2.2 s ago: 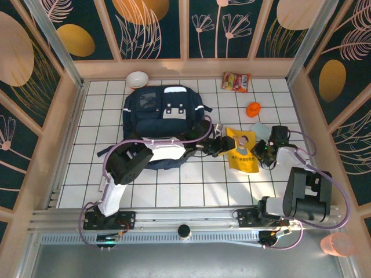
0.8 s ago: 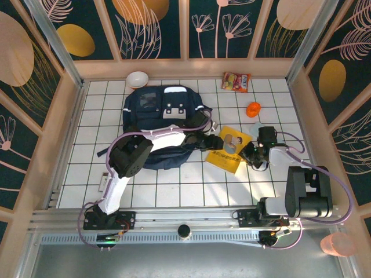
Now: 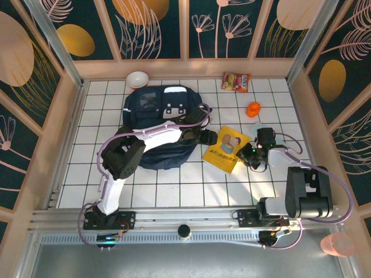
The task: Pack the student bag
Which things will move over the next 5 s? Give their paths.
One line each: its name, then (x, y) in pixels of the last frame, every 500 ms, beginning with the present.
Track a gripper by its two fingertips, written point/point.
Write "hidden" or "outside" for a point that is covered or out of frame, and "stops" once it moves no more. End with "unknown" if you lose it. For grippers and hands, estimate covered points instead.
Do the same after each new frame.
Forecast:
navy blue backpack: (162, 126) (164, 127) (167, 129) (168, 129) (170, 130) stops
yellow book: (227, 149) (227, 149) (228, 148) (229, 147) (227, 141) (224, 132) (224, 129) (228, 122) (231, 115) (235, 109) (236, 112)
robot's left gripper: (205, 141)/(215, 142) (210, 149)/(218, 150) (215, 149)/(222, 149) (217, 145)/(225, 146) (220, 143)/(222, 143) (213, 134)/(215, 134) (215, 131)/(216, 130) (215, 132)/(215, 130) (203, 124)/(211, 120) (174, 124)/(182, 139) (171, 138)/(175, 156)
robot's right gripper: (239, 157)/(241, 159) (239, 157)/(241, 159) (239, 157)/(241, 159) (238, 154)/(241, 157) (238, 152)/(241, 155) (244, 132)/(253, 144) (234, 139)/(238, 154) (231, 133)/(231, 143) (236, 129)/(236, 131) (241, 119)/(242, 120) (242, 122)/(243, 123)

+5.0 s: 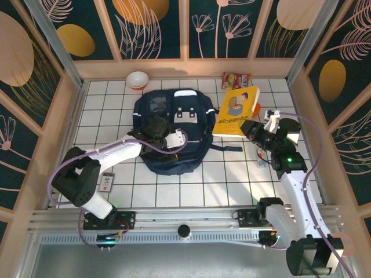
navy blue backpack: (173, 130) (174, 126) (179, 127) (182, 126) (183, 125) (184, 126) (184, 126) (183, 126) (180, 124) stops
yellow book: (236, 112) (241, 118) (254, 129) (229, 138) (195, 139) (186, 124) (186, 119) (187, 118) hidden hidden hidden
robot's left gripper: (171, 138)/(175, 156) (174, 136)/(174, 136) (180, 111)/(180, 111) (182, 106)/(182, 106) (184, 104)/(184, 104) (187, 104)/(187, 104) (186, 104)/(186, 104) (182, 105)/(182, 105) (185, 130)/(185, 130) (183, 132)/(192, 142) (131, 120)/(145, 118)
robot's right gripper: (242, 122)/(243, 123) (245, 126)/(246, 127) (254, 138)/(256, 140) (233, 149)/(234, 150) (202, 141)/(203, 143) (190, 127)/(191, 129) (192, 117)/(194, 122) (204, 121)/(209, 127) (225, 125)/(233, 132) (221, 123)/(233, 125) (172, 148)/(182, 135)

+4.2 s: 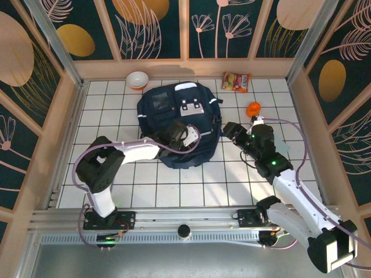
navy blue backpack: (179, 123) (180, 123) (180, 122) (181, 121) (182, 116) (184, 112) (184, 110) (184, 111) (183, 111) (182, 115) (183, 116)
robot's left gripper: (190, 147)/(190, 147) (163, 111)/(176, 118) (129, 129)/(142, 124) (132, 131)/(143, 126) (143, 132)/(152, 133) (147, 125)/(155, 128) (154, 124)/(157, 125) (159, 127)/(159, 127) (171, 136)/(171, 136) (167, 146)/(167, 146) (166, 153)/(166, 153)
robot's right gripper: (228, 125)/(236, 131) (204, 122)/(218, 118) (167, 160)/(174, 145) (177, 148)/(177, 148) (191, 124)/(192, 123) (191, 124)/(192, 124) (191, 122)/(192, 121) (192, 121)/(192, 120) (184, 128)/(185, 127) (200, 140)/(208, 143) (196, 149)/(201, 152)

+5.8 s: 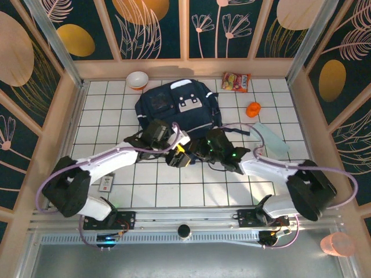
robot's left gripper: (183, 152)/(189, 160) (168, 140)/(172, 157) (170, 148)/(171, 158) (172, 149)/(173, 157) (173, 152)/(173, 157) (174, 155)/(174, 155) (175, 155)/(175, 155) (174, 152)/(174, 152) (169, 147)/(171, 154) (182, 150)/(184, 157) (169, 151)/(169, 152)
robot's right gripper: (193, 146)/(198, 150) (196, 150)/(203, 151) (185, 151)/(192, 150) (183, 153)/(189, 151) (182, 154)/(188, 152) (182, 156)/(187, 154) (184, 154)/(188, 153) (192, 149)/(192, 149) (197, 152)/(197, 152) (192, 154)/(193, 154) (200, 147)/(200, 147)

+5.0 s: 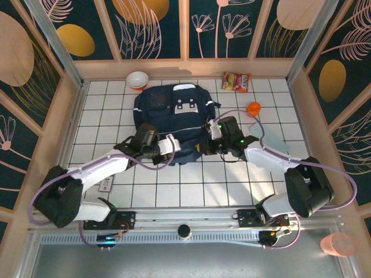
navy blue backpack: (174, 122) (171, 125) (171, 128) (169, 133) (165, 136) (165, 136) (165, 136) (165, 135) (165, 134) (165, 134) (167, 137)
robot's left gripper: (171, 151)/(172, 151) (174, 141)/(178, 155) (179, 151)/(179, 151) (176, 154)/(176, 154) (170, 142)/(174, 157) (168, 144)/(172, 163) (173, 151)/(174, 156) (175, 134)/(175, 134) (175, 125)/(175, 125) (171, 131)/(171, 132) (172, 141)/(172, 141)
robot's right gripper: (200, 147)/(200, 147) (191, 153)/(191, 153) (205, 146)/(205, 146) (213, 134)/(213, 134) (219, 124)/(227, 126) (214, 128)/(223, 129) (211, 132)/(220, 133) (194, 144)/(202, 145) (191, 149)/(198, 151) (202, 134)/(214, 130) (190, 134)/(198, 122)

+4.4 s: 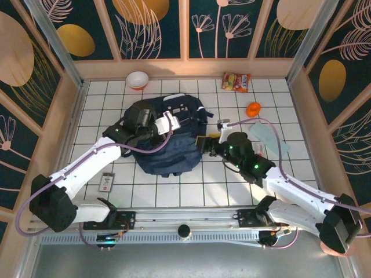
navy blue backpack: (165, 134) (167, 137) stops
robot's left gripper: (171, 130)/(171, 130) (173, 140)/(173, 140) (172, 142)/(172, 142) (173, 142)/(173, 142) (178, 128)/(181, 142) (182, 139)/(182, 139) (176, 139)/(176, 140) stops
robot's right gripper: (199, 136)/(211, 134) (192, 131)/(201, 120) (184, 140)/(188, 128) (186, 139)/(188, 132) (185, 137)/(185, 137) (186, 137)/(187, 135) (211, 135)/(217, 126) (201, 135)/(205, 126) (199, 141)/(200, 136) (198, 140)/(200, 135) (198, 134)/(199, 132)

